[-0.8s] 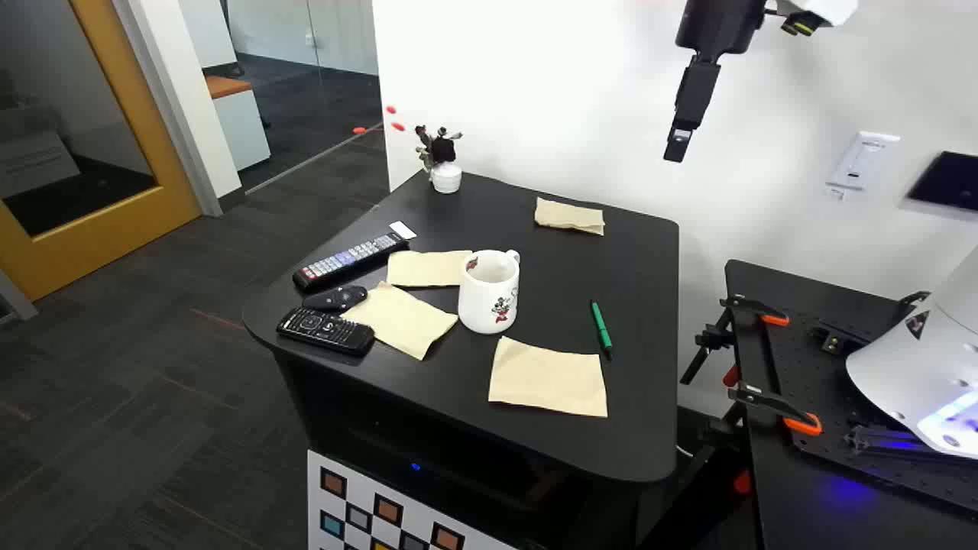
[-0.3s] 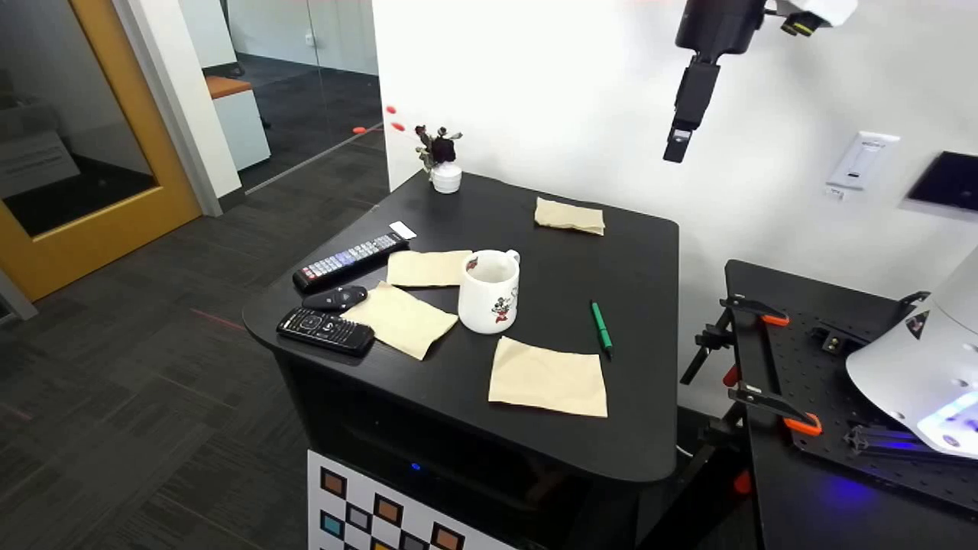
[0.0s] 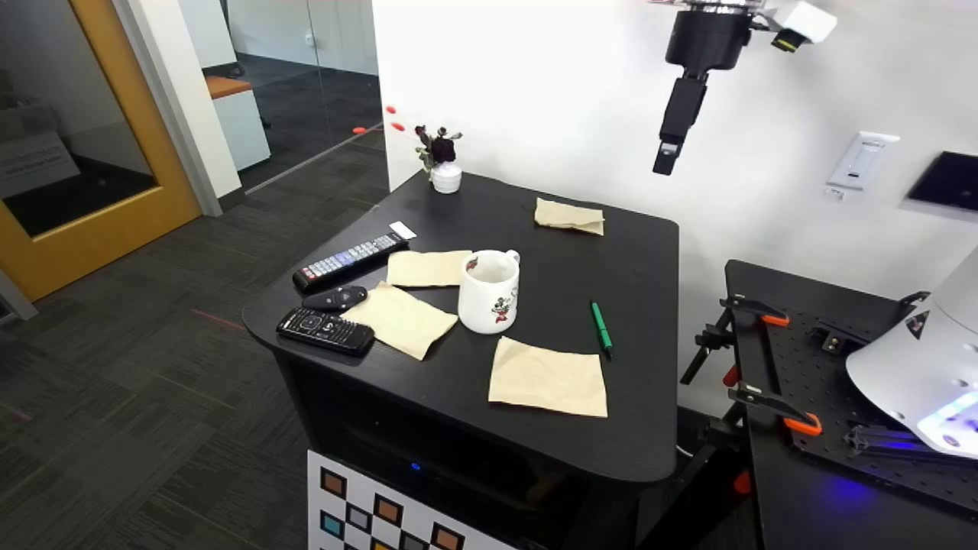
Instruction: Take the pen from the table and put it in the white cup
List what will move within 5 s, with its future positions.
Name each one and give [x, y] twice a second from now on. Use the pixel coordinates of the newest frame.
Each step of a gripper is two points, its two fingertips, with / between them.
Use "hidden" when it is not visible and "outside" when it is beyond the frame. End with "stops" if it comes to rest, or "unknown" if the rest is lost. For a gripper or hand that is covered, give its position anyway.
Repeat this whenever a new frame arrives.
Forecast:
green pen: [602, 330] [602, 330] [602, 330] [602, 330] [602, 330] [602, 330] [602, 330] [602, 330] [602, 330] [604, 329] [594, 296]
gripper: [668, 156]/[661, 172] [656, 218]/[625, 233] [653, 270]/[609, 279] [650, 299]/[601, 303] [648, 302]/[599, 301] [635, 300]/[587, 299] [628, 304]/[581, 303] [631, 310]/[585, 310] [611, 314]/[590, 314] [601, 313]/[595, 313] [590, 282]/[585, 282]

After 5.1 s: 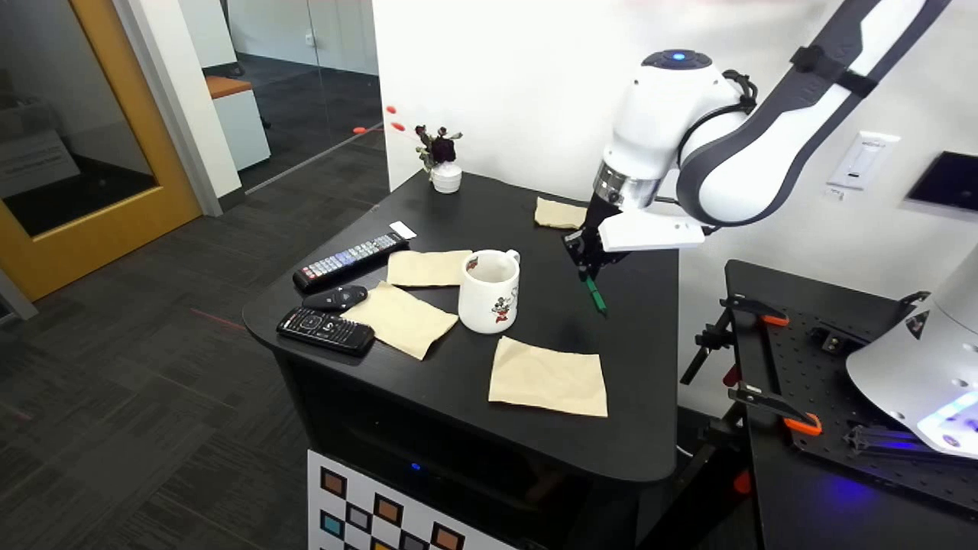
green pen: [593, 292] [587, 245] [570, 191] [551, 164] [533, 167] [512, 179] [491, 186] [481, 203] hidden hidden hidden
gripper: [589, 276]/[583, 276] [577, 231]/[571, 232] [558, 178]/[552, 180] [538, 147]/[531, 149] [520, 144]/[513, 147] [502, 155]/[495, 158] [483, 155]/[476, 157] [481, 184]/[473, 185] [488, 218]/[481, 219] [488, 209]/[481, 210] [503, 210]/[470, 216]

